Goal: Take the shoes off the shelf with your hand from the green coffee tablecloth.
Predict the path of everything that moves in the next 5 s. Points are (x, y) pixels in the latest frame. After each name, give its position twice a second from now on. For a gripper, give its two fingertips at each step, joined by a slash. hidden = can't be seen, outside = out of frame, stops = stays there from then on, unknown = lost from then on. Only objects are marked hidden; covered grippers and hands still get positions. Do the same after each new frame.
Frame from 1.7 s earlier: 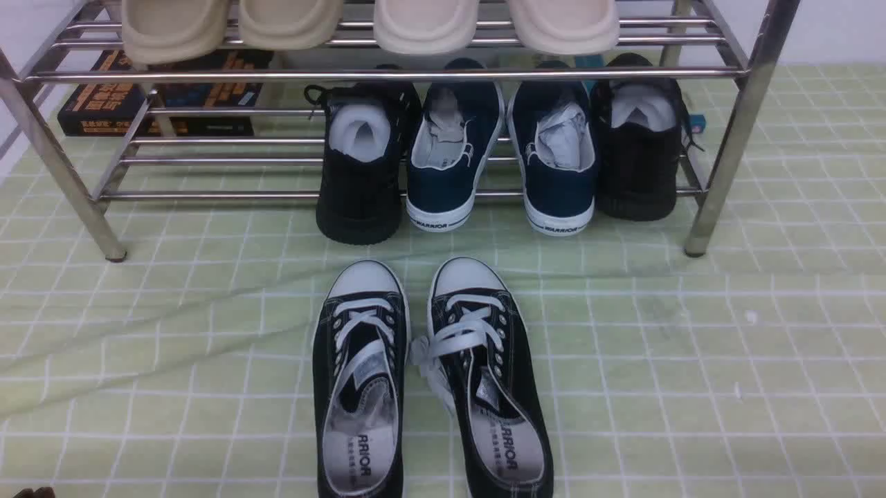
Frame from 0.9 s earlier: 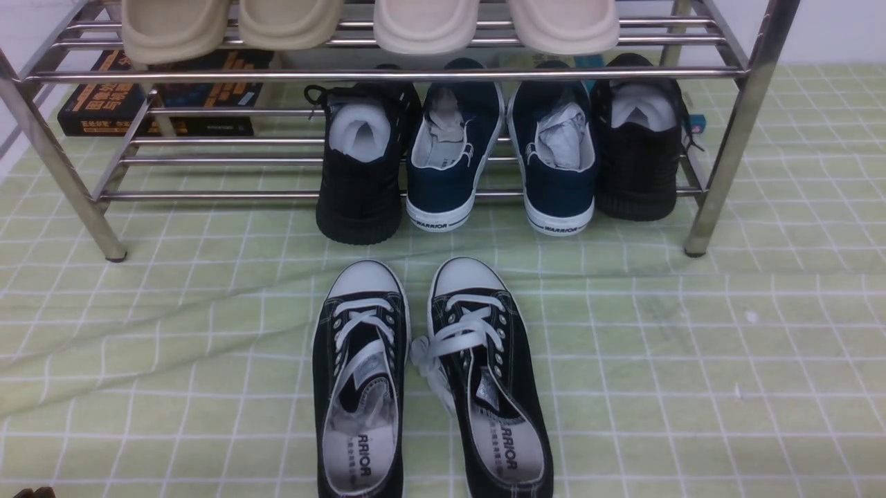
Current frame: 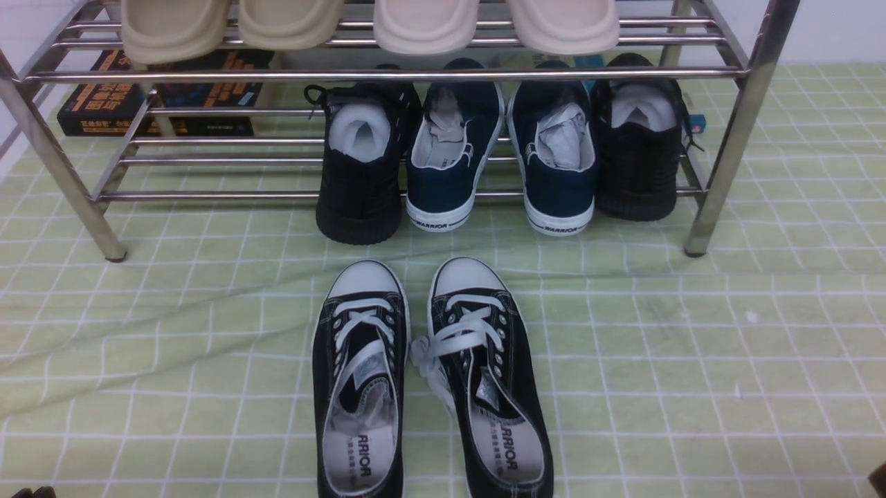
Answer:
navy slip-on shoe: (554, 149) (554, 149) (554, 149) (554, 149) (554, 149) (562, 200) (571, 250) (587, 299) (599, 326) (619, 340) (617, 348)
robot's right gripper: (878, 482)/outside outside (696, 370)/(707, 366) (507, 196)/(567, 177) (502, 169)/(554, 153) (529, 178)/(535, 176) (497, 209)/(504, 205) (588, 359)/(595, 356) (551, 359)/(558, 356) (577, 406)/(583, 402) (556, 370)/(562, 366)

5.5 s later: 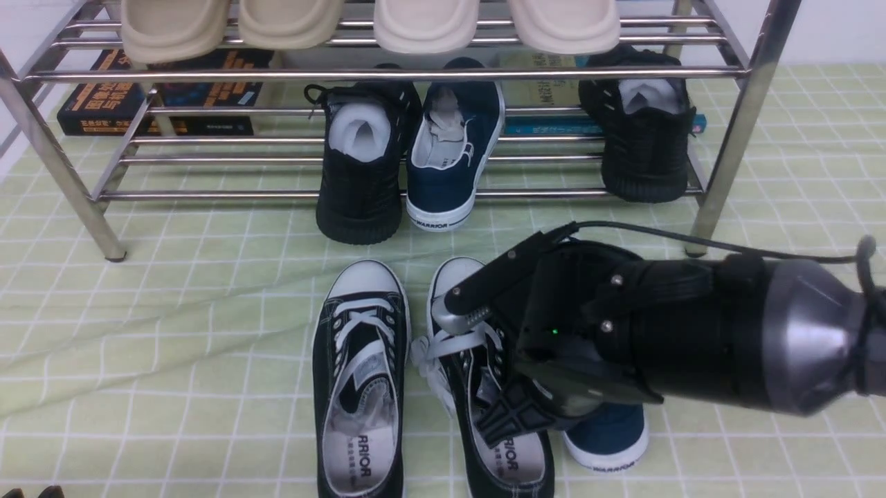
navy slip-on shoe: (451, 147) (451, 147) (451, 147) (451, 147) (451, 147) (451, 148) (451, 149) (468, 163) (485, 176) (504, 184) (604, 261)
robot's right gripper: (553, 400)/(559, 396) (529, 397)/(579, 368) (433, 164)/(434, 164) (381, 146)/(424, 136) (400, 150)/(443, 143) (400, 143)/(439, 144) (403, 151)/(440, 156) (392, 159)/(433, 164) (437, 165)/(443, 165) (482, 176)/(488, 174) (647, 283)/(654, 280)

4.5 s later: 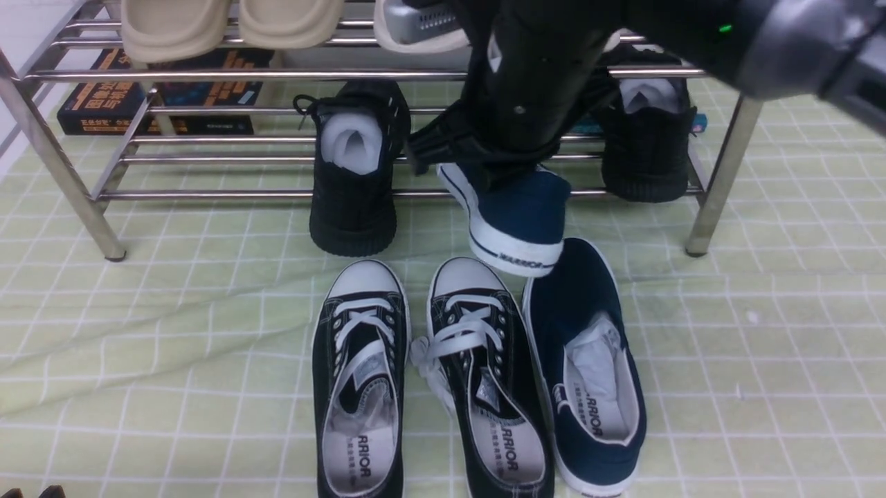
navy slip-on shoe: (505, 183) (611, 267) (709, 345) (705, 334) (702, 322) (693, 323) (683, 333) (677, 349) stops
robot's right gripper: (483, 178)/(489, 176) (676, 301)/(682, 298) (698, 340)/(704, 338) (667, 342)/(672, 339) (672, 348)/(678, 345) (695, 309)/(702, 306) (657, 371)/(668, 366) (664, 367)/(711, 343) outside (883, 358)/(883, 357) (832, 421)/(832, 421)

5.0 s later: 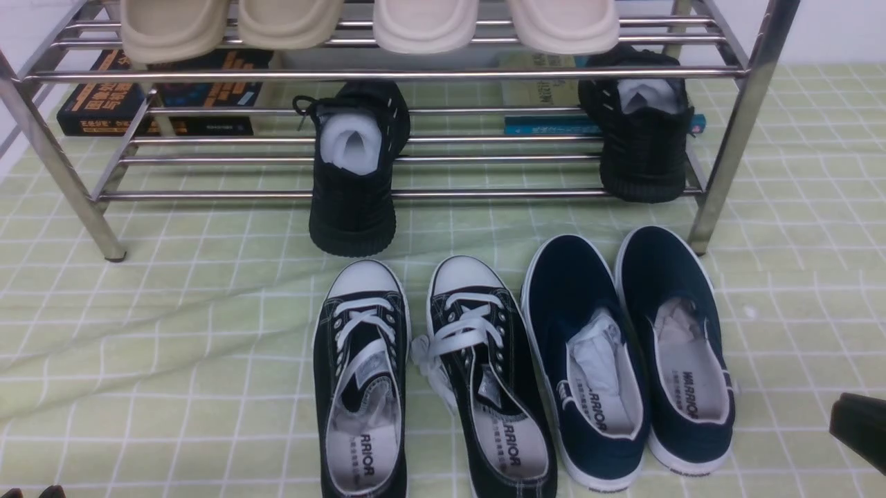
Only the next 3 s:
robot's right gripper: (832, 421)/(832, 421) (833, 425)/(834, 423) outside outside outside stops

